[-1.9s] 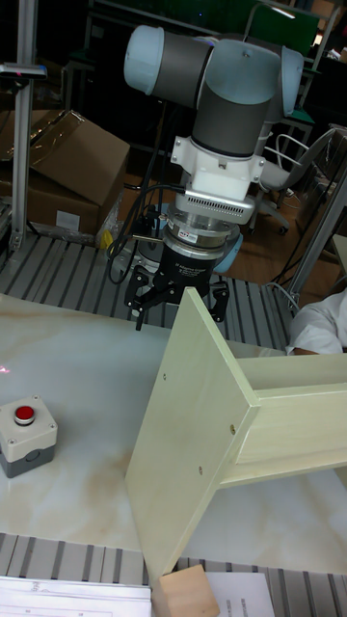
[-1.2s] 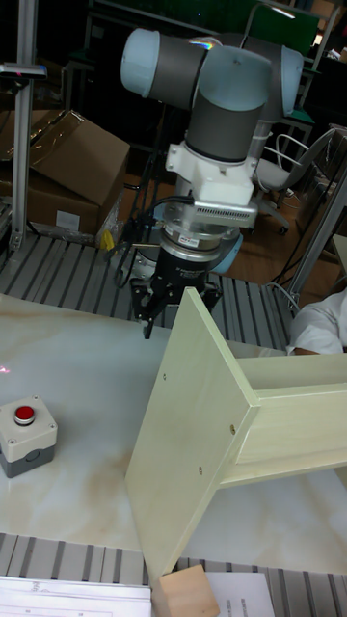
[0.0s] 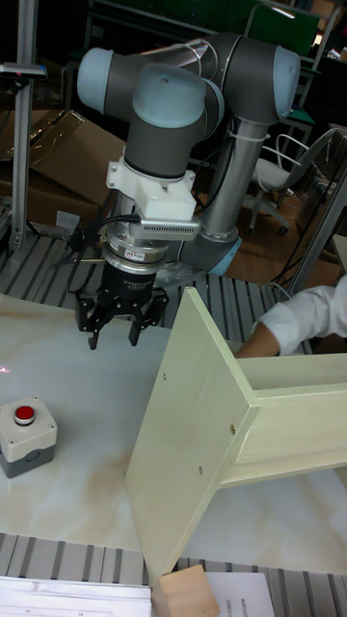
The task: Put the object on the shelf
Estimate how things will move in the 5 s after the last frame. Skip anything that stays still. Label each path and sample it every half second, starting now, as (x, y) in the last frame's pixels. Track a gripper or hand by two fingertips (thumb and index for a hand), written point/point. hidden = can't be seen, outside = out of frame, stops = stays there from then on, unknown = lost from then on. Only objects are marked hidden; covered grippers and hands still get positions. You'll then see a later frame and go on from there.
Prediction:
grey box with red push button: (25, 436) (25, 436) (25, 436) (26, 434) (28, 426) (31, 418) (38, 412) (71, 408) (103, 405) (128, 395) (143, 388)
black two-finger gripper: (93, 349)/(133, 345) (83, 356)/(133, 350) (62, 372)/(114, 364) (43, 385)/(97, 375) (33, 386)/(89, 375) (23, 388)/(80, 375) (17, 389)/(75, 375) (22, 386)/(81, 375) (27, 384)/(86, 375) (30, 382)/(88, 374) (25, 381)/(81, 373)
human hand: outside (138, 415)/(130, 398) (93, 439)/(80, 398) (56, 458)/(41, 396) (55, 450)/(43, 389) (54, 442)/(46, 382) (60, 436)/(51, 378) (93, 429)/(68, 378) (126, 422)/(85, 377) (150, 414)/(105, 376) (163, 410)/(117, 375)

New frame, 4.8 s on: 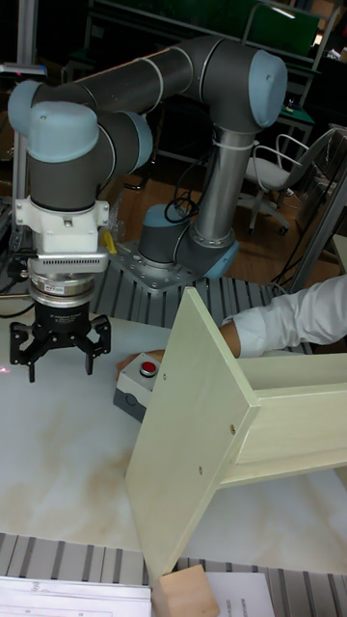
grey box with red push button: (143, 388) (143, 388) (142, 388) (139, 387) (121, 378) (94, 365) (67, 351) (57, 345) (47, 339) (39, 341) (31, 360)
black two-finger gripper: (32, 381)/(89, 374) (14, 380)/(69, 372) (3, 379)/(56, 371) (16, 382)/(69, 375) (30, 379)/(82, 371) (45, 371)/(95, 363) (60, 364)/(108, 355) (43, 355)/(94, 347) (26, 346)/(80, 339) (7, 334)/(61, 328) (0, 336)/(53, 330)
human hand: (163, 410)/(117, 375) (163, 410)/(117, 375) (162, 409)/(118, 373) (159, 407)/(117, 370) (140, 398)/(108, 360) (111, 385)/(93, 346) (82, 371)/(78, 332) (72, 363)/(68, 324) (62, 356)/(59, 316) (53, 361)/(52, 319) (46, 383)/(46, 335)

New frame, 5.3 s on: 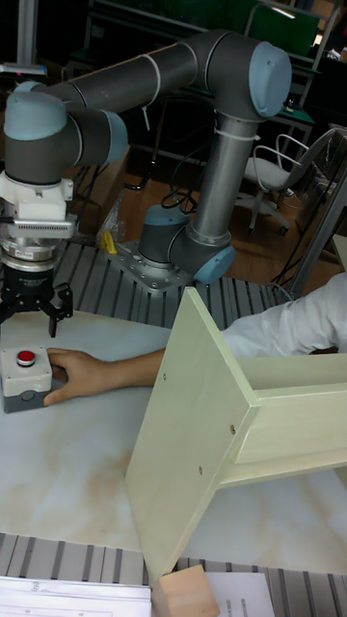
grey box with red push button: (26, 378) (27, 380) (28, 382) (28, 379) (32, 372) (53, 353) (77, 331) (112, 300) (145, 275) (186, 243) (209, 236)
black two-finger gripper: (0, 342)/(53, 337) (0, 360)/(55, 353) (1, 377)/(58, 369) (1, 380)/(57, 371) (6, 376)/(59, 367) (28, 356)/(80, 348) (52, 333)/(105, 327) (87, 299)/(140, 298) (119, 272)/(173, 271) (160, 238)/(214, 236) (182, 232)/(236, 229)
human hand: (44, 402)/(43, 351) (90, 394)/(84, 362) (137, 387)/(125, 374) outside outside outside outside outside outside outside outside

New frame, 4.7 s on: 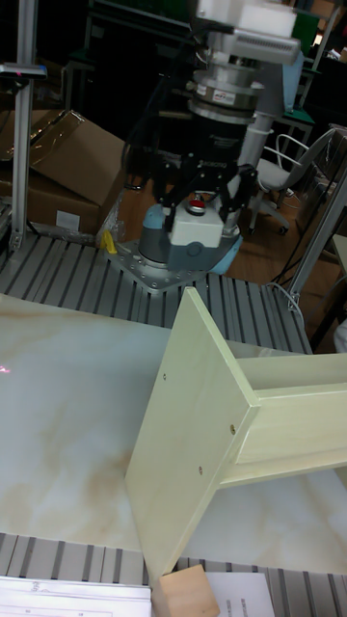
grey box with red push button: (195, 236) (218, 236) (235, 252) (250, 272) (261, 288) (271, 304) (280, 320) (288, 327) (296, 335) (301, 342) (302, 347)
black two-finger gripper: (168, 231)/(222, 229) (192, 232)/(246, 229) (210, 248)/(265, 244) (227, 268)/(283, 262) (239, 285)/(295, 277) (249, 301)/(304, 292) (260, 318)/(314, 307) (269, 326)/(322, 315) (279, 334)/(331, 322) (285, 341)/(337, 329) (287, 346)/(338, 333)

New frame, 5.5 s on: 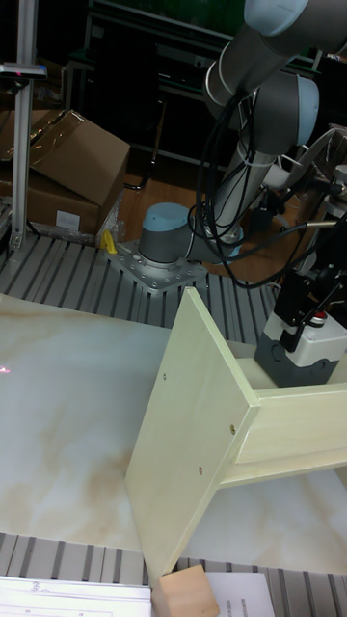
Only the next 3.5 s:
black two-finger gripper: (288, 350)/(338, 337) (287, 353)/(337, 340) (284, 350)/(336, 338) (271, 324)/(323, 313) (254, 283)/(301, 273) (241, 266)/(267, 263) (204, 269)/(218, 269) (162, 279)/(168, 280)

